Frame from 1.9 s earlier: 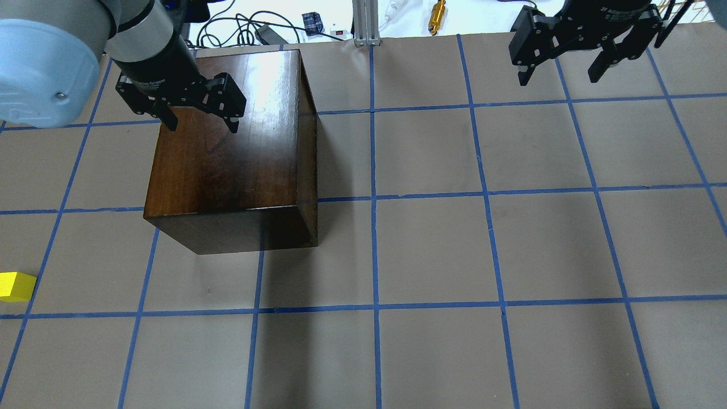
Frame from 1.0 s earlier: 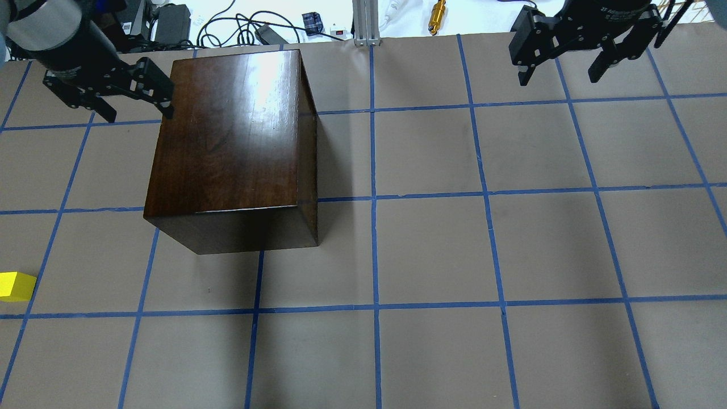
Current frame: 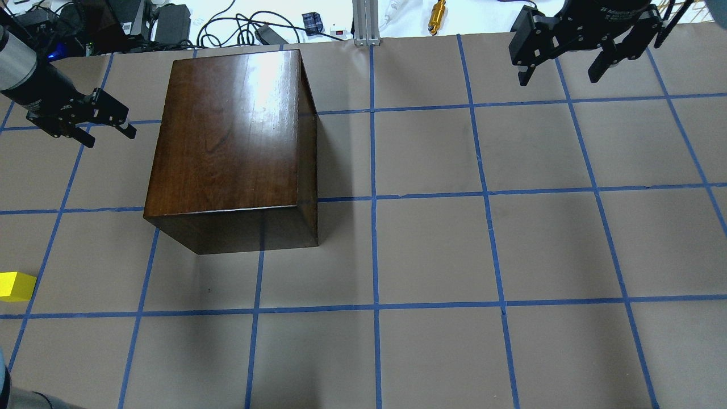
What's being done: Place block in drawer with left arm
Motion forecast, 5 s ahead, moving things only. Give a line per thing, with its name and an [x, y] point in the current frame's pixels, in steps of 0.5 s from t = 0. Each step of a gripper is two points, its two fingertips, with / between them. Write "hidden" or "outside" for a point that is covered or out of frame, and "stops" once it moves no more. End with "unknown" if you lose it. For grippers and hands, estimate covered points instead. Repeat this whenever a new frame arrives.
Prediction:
light wooden drawer with dark front: hidden hidden hidden hidden hidden hidden [226, 150] [220, 150] [211, 151] [199, 152] [186, 154]
robot's left gripper: [100, 147]/[138, 139] [118, 155]/[152, 146] [127, 160]/[159, 150] [136, 163]/[167, 152] [140, 166]/[170, 155] [142, 168]/[172, 158] [139, 165]/[169, 156] [129, 165]/[161, 157] [115, 169]/[148, 160] [102, 171]/[135, 161] [88, 176]/[122, 166]

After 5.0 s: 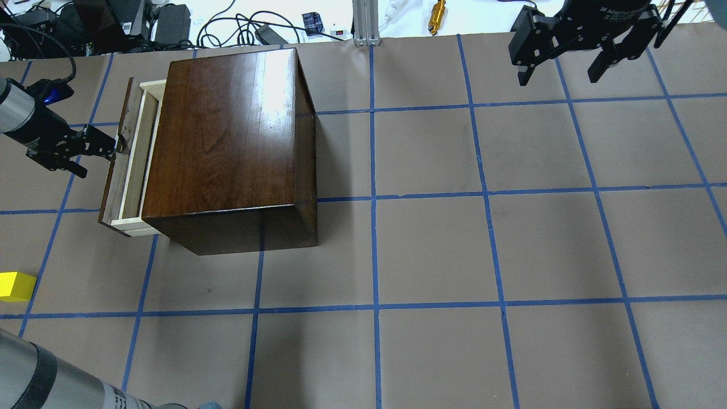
light wooden drawer with dark front: [185, 155] [174, 158] [167, 159] stops
robot's left gripper: [86, 176]/[121, 166] [73, 182]/[107, 172] [66, 183]/[101, 172] [62, 181]/[97, 170] [56, 175]/[92, 164] [22, 172]/[60, 166] outside/[7, 208] outside outside outside [5, 269]/outside

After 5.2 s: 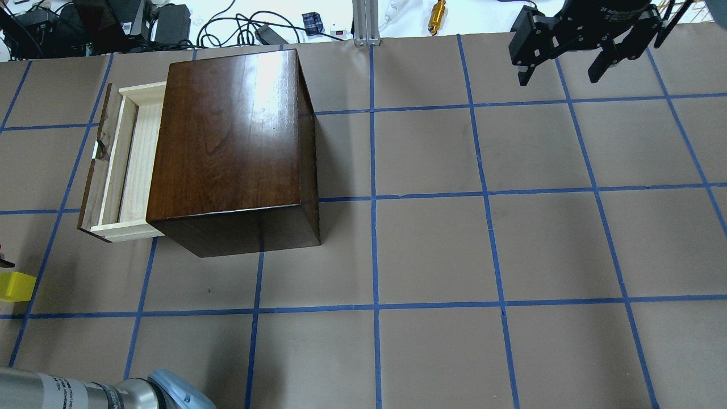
yellow block: [16, 286] [16, 286] [16, 286] [16, 286] [16, 286] [16, 287] [13, 287] [7, 283] [1, 250] [5, 183] [55, 145]
robot's left gripper: [7, 269]/outside [18, 269]/[3, 310] [18, 269]/[3, 310] [17, 269]/[3, 310] [19, 270]/[5, 310] [17, 276]/[6, 310] [18, 282]/[10, 305] [5, 276]/outside outside outside [72, 139]/[64, 162]

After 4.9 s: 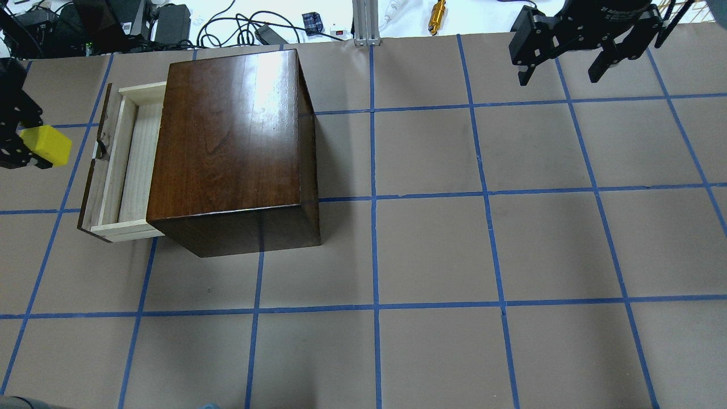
yellow block: [47, 145] [84, 145] [122, 144] [129, 150] [137, 156] [140, 159] [139, 159] [138, 165] stops
robot's left gripper: [55, 143]/[47, 167] [111, 135]/[106, 157] [129, 144]/[124, 166] [136, 150]/[130, 171] [145, 155]/[140, 176] [148, 160]/[143, 181] [145, 158]/[140, 180] [141, 147]/[133, 183] [124, 138]/[121, 176] [123, 132]/[137, 167] [165, 134]/[198, 164]

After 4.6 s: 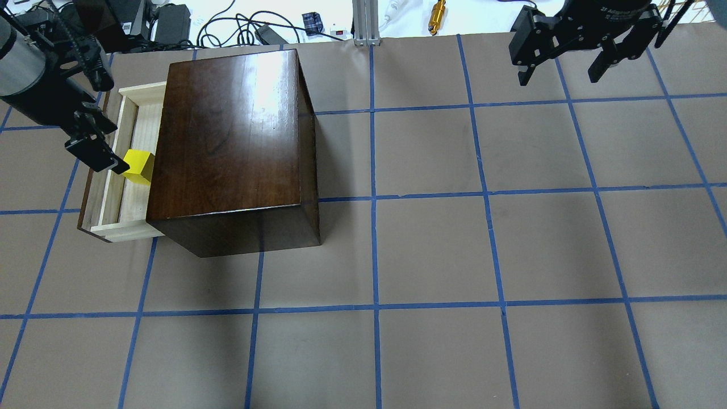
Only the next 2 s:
robot's left gripper: [131, 131]/[149, 166] [170, 136]/[206, 163] [183, 147]/[235, 158] [177, 154]/[235, 156] [177, 155]/[235, 156]

